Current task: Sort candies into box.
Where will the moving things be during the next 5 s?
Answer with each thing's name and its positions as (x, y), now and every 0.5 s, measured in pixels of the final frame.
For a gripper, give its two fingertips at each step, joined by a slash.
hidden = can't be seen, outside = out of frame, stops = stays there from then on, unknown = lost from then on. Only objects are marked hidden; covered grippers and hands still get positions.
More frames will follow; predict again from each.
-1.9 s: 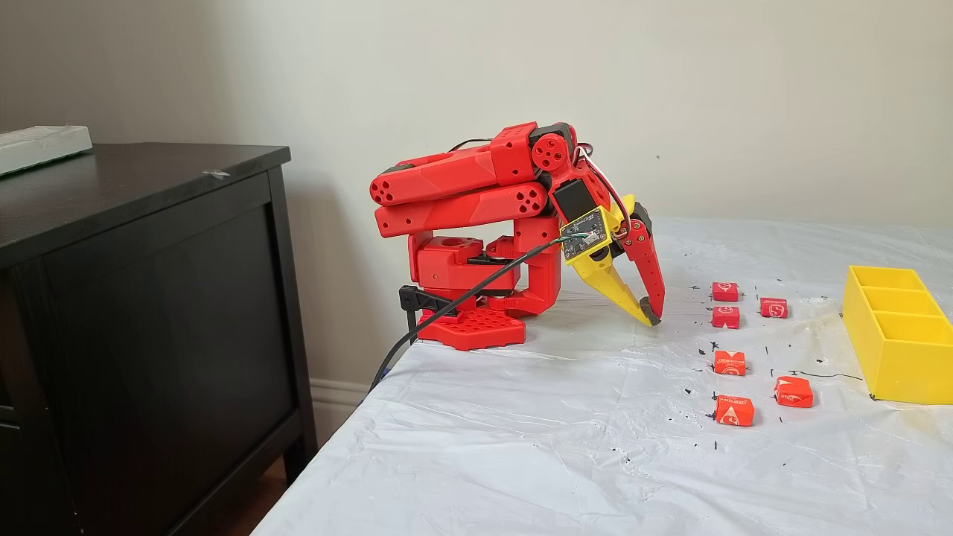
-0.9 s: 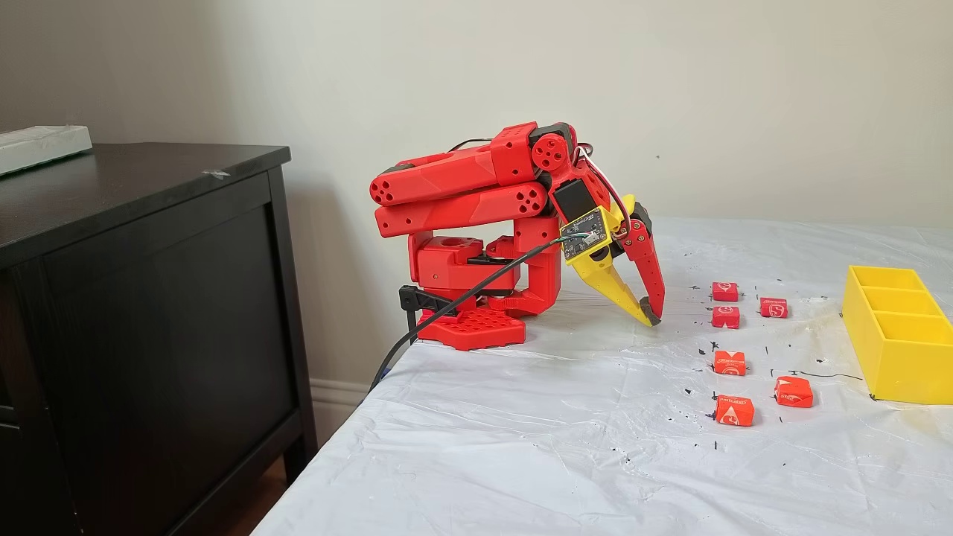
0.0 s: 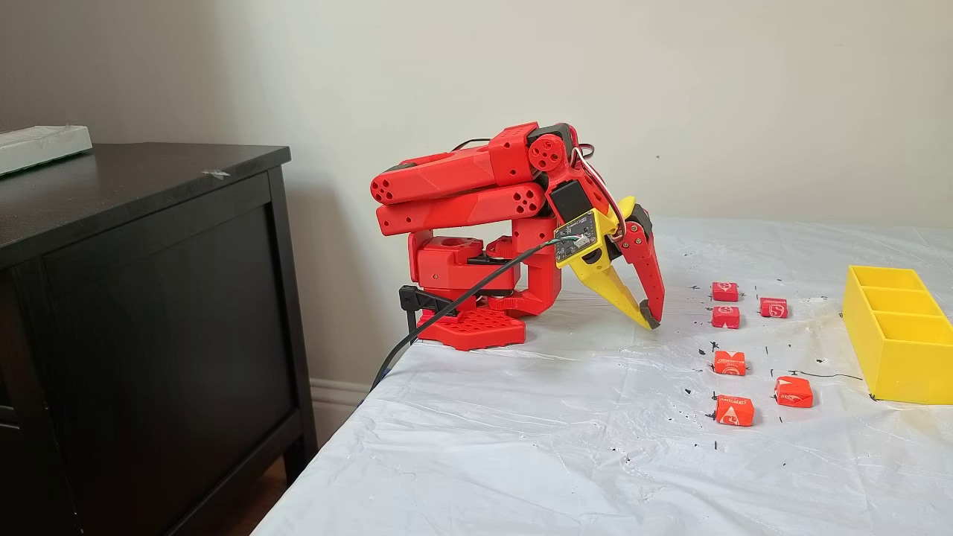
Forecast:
pinkish-red wrapped candy: (725, 292) (725, 292) (725, 292) (725, 292) (725, 292) (725, 292) (725, 292) (725, 292) (724, 292) (720, 291) (739, 274)
yellow and red gripper: (649, 329)/(657, 325) (651, 326)/(658, 323) (656, 280)/(665, 275) (678, 182)/(688, 177) (681, 222)/(689, 222) (689, 246)/(759, 241) (697, 270)/(770, 268) (703, 281)/(773, 280) (703, 294)/(765, 293) (704, 296)/(737, 295) (723, 279)/(754, 276)

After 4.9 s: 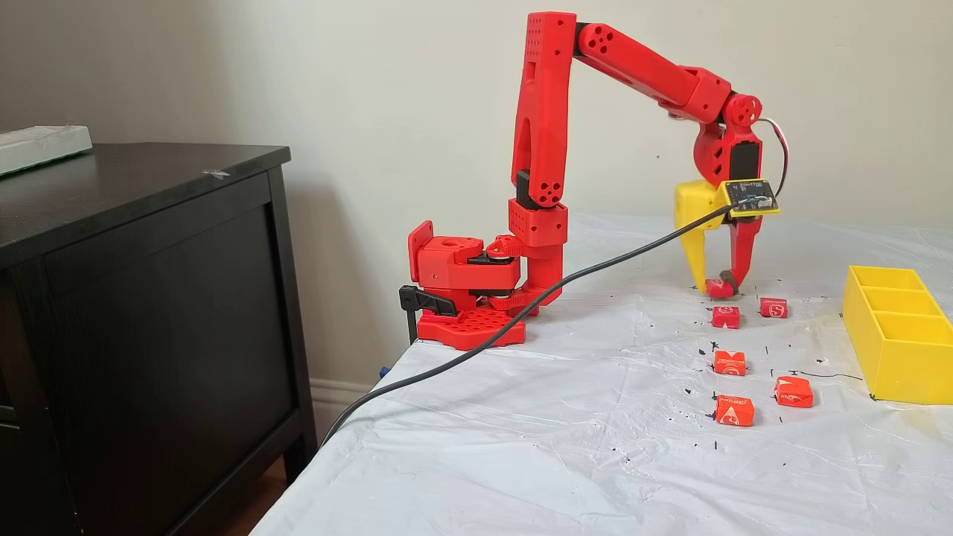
pinkish-red wrapped candy: (719, 289) (820, 213) (854, 236) (880, 255) hidden hidden hidden hidden hidden hidden hidden
yellow and red gripper: (703, 293)/(733, 292) (804, 222)/(838, 211) (837, 245)/(872, 235) (862, 264)/(909, 247) (846, 262)/(923, 226) (786, 241)/(797, 238) (758, 278)/(815, 275) (746, 299)/(816, 298) (749, 305)/(815, 305) (751, 312)/(813, 311) (751, 312)/(800, 312)

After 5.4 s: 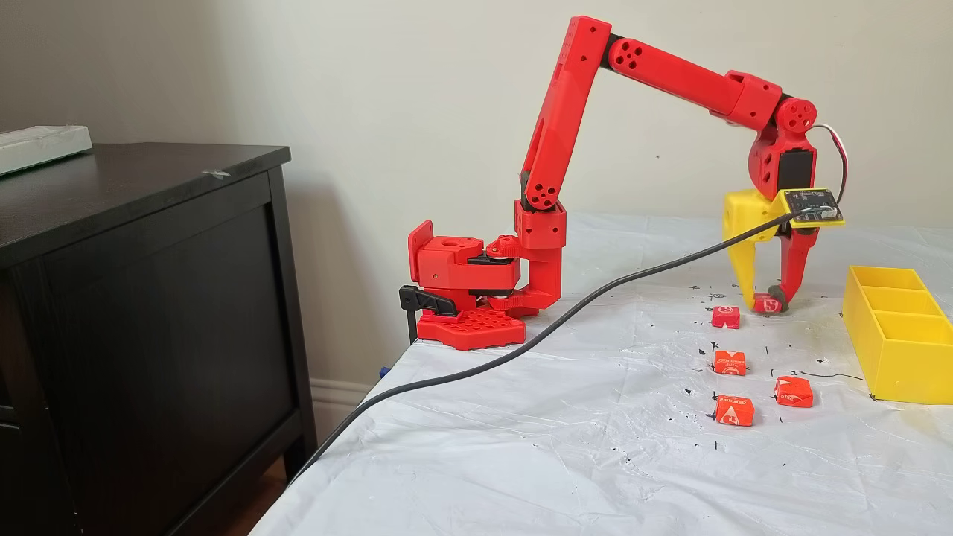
pinkish-red wrapped candy: (767, 304) (839, 279) (896, 259) hidden hidden hidden hidden hidden hidden hidden hidden
pinkish-red wrapped candy: (725, 317) (725, 317) (725, 317) (725, 317) (725, 317) (725, 317) (725, 317) (725, 317) (725, 317) (727, 317) (769, 292)
yellow and red gripper: (750, 310)/(783, 308) (822, 287)/(858, 282) (879, 268)/(917, 261) (879, 268)/(914, 261) (879, 268)/(910, 262) (822, 278)/(867, 273) (752, 291)/(814, 288) (697, 303)/(772, 301) (704, 315)/(775, 312) (708, 323)/(768, 321) (751, 300)/(785, 296)

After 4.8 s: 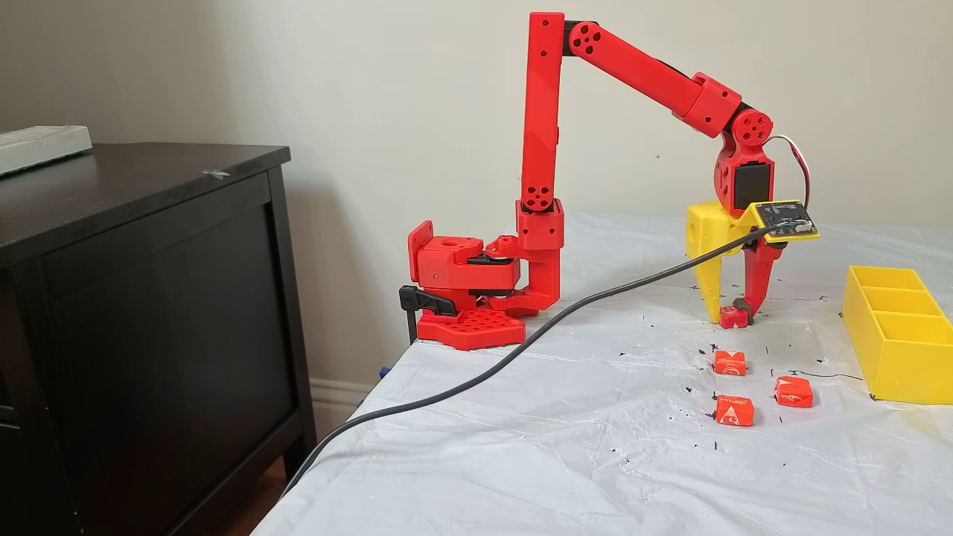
pinkish-red wrapped candy: (734, 317) (821, 254) (873, 267) (917, 299) hidden hidden hidden hidden hidden hidden hidden
yellow and red gripper: (716, 325)/(748, 323) (803, 264)/(841, 256) (855, 277)/(895, 269) (898, 308)/(940, 302) (896, 306)/(942, 266) (863, 297)/(876, 294) (769, 292)/(781, 291) (733, 316)/(758, 315) (715, 337)/(797, 335) (712, 352)/(798, 350) (709, 362)/(790, 360)

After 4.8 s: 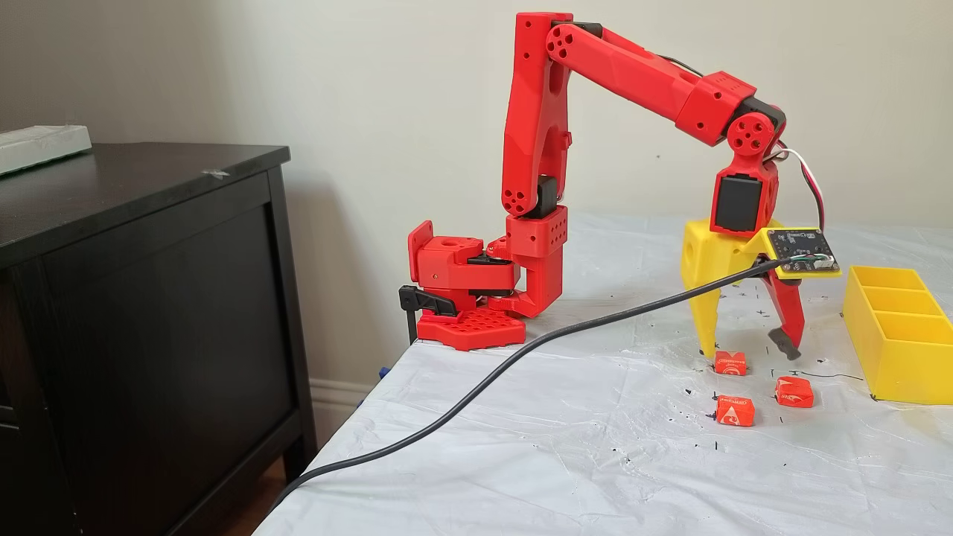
orange wrapped candy: (730, 363) (730, 363) (723, 359) (734, 331) (816, 246) (844, 245) (873, 244) hidden hidden hidden hidden
yellow and red gripper: (709, 359)/(794, 357) (709, 366)/(784, 365) (703, 364)/(759, 364) (714, 337)/(750, 336) (797, 255)/(837, 245) (826, 255)/(864, 243) (855, 255)/(892, 242) (840, 252)/(870, 242) (813, 249)/(835, 242) (787, 246)/(801, 243) (769, 287)/(782, 285)

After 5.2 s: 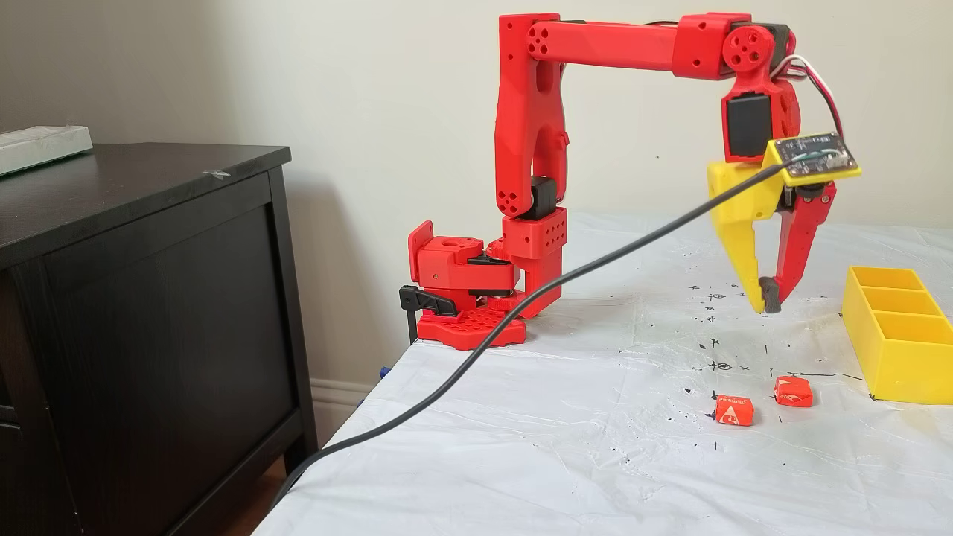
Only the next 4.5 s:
orange wrapped candy: (794, 392) (794, 392) (794, 392) (794, 392) (794, 392) (794, 392) (804, 390) (783, 386) (838, 302) (893, 219)
yellow and red gripper: (759, 313)/(773, 311) (730, 345)/(820, 351) (742, 364)/(830, 371) (754, 382)/(839, 391) (758, 390)/(839, 398) (761, 395)/(837, 402) (782, 398)/(828, 402) (762, 392)/(803, 396) (819, 312)/(859, 306) (876, 232)/(916, 216)

